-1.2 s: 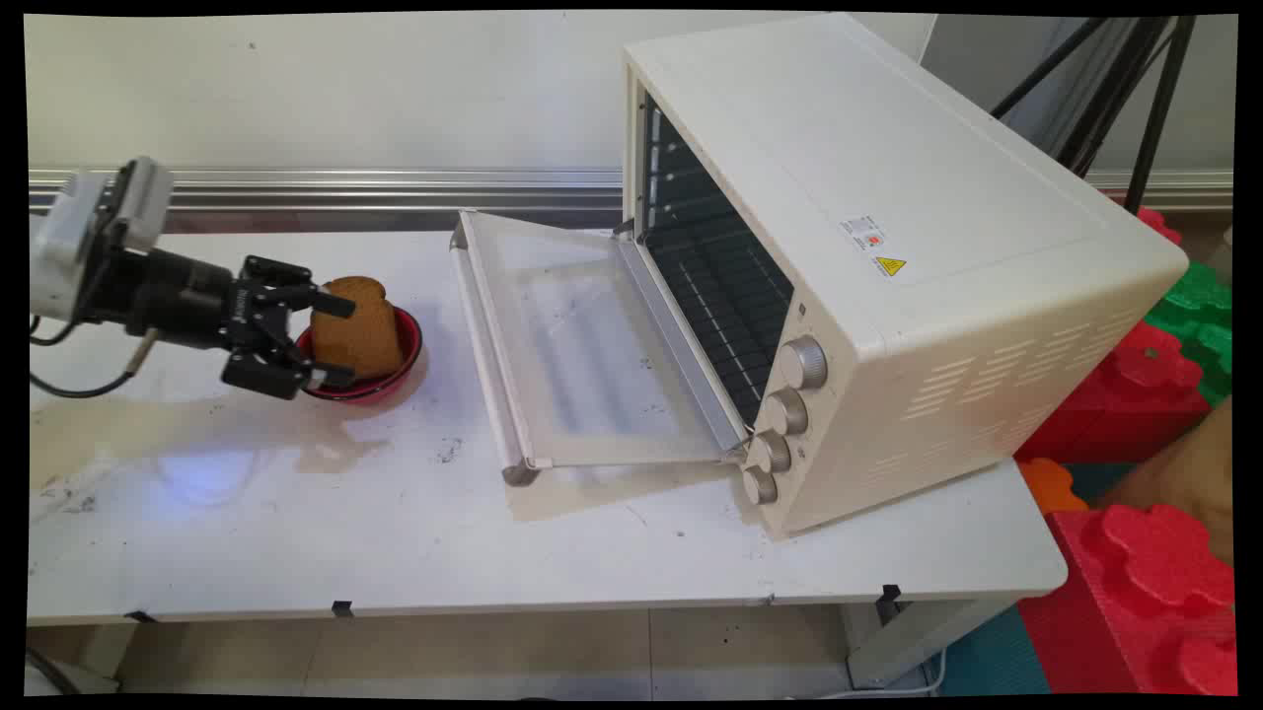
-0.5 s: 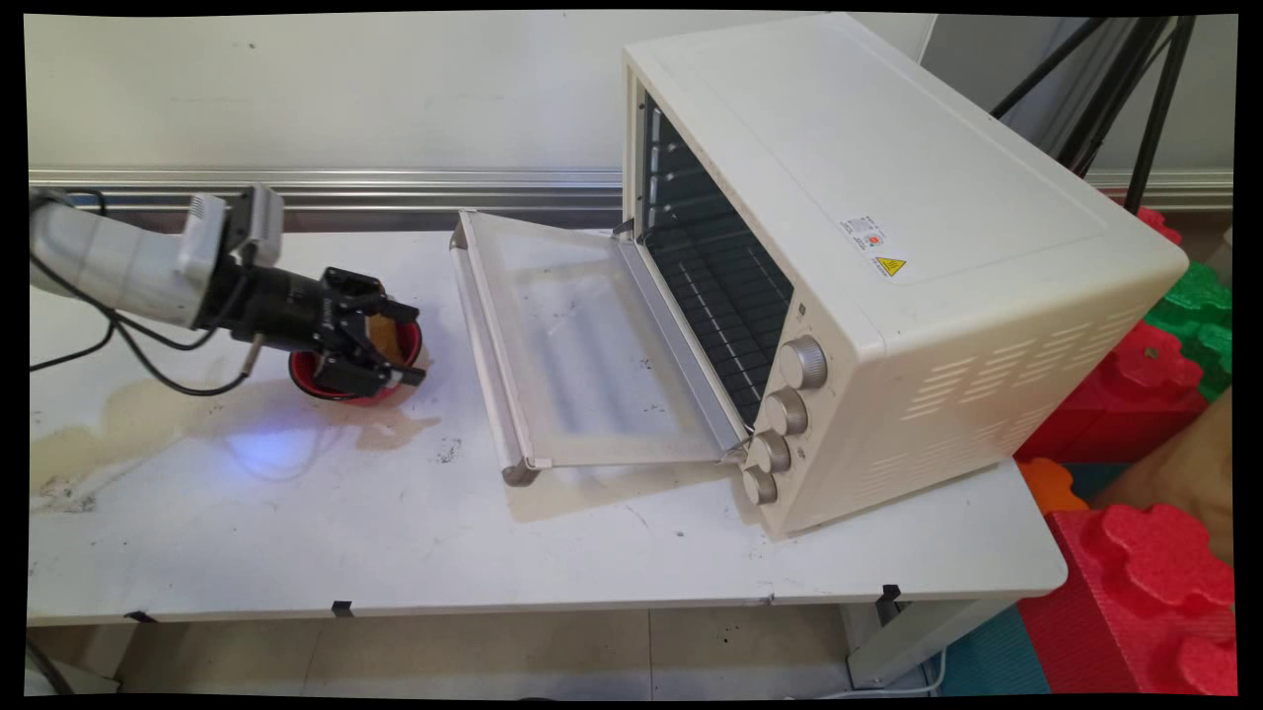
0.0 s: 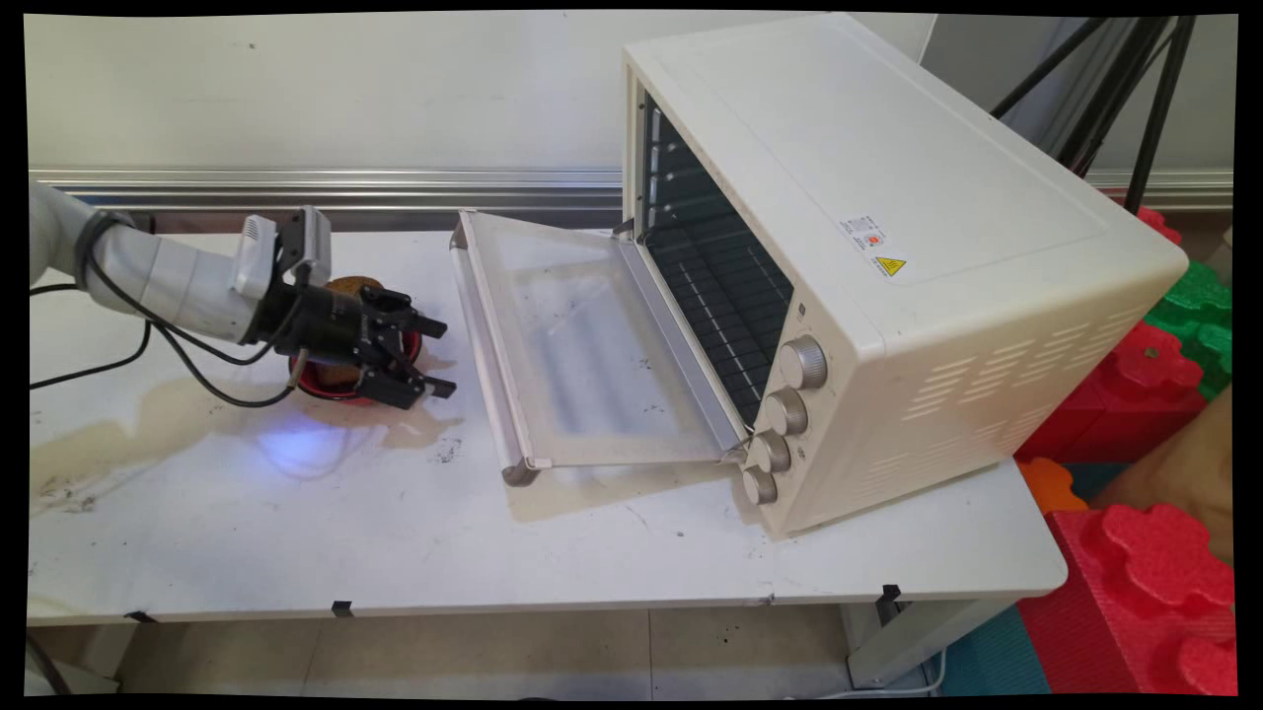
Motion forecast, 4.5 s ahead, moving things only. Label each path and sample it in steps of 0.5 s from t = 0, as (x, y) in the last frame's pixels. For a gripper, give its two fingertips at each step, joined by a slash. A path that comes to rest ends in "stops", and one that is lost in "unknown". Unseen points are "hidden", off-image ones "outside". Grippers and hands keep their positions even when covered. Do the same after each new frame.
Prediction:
glass oven door: (586, 345) (586, 345) (586, 345) (586, 345) (589, 337) (594, 327) (603, 315) (622, 299) (651, 281) (679, 264)
black robot gripper: (446, 329)/(454, 389) (459, 340)/(464, 382) (473, 351)/(474, 376) (486, 360)/(484, 370) (500, 342)/(498, 351) (514, 323)/(512, 332) (530, 303)/(528, 313) (549, 282)/(547, 291) (570, 259)/(568, 269) (590, 239)/(588, 248)

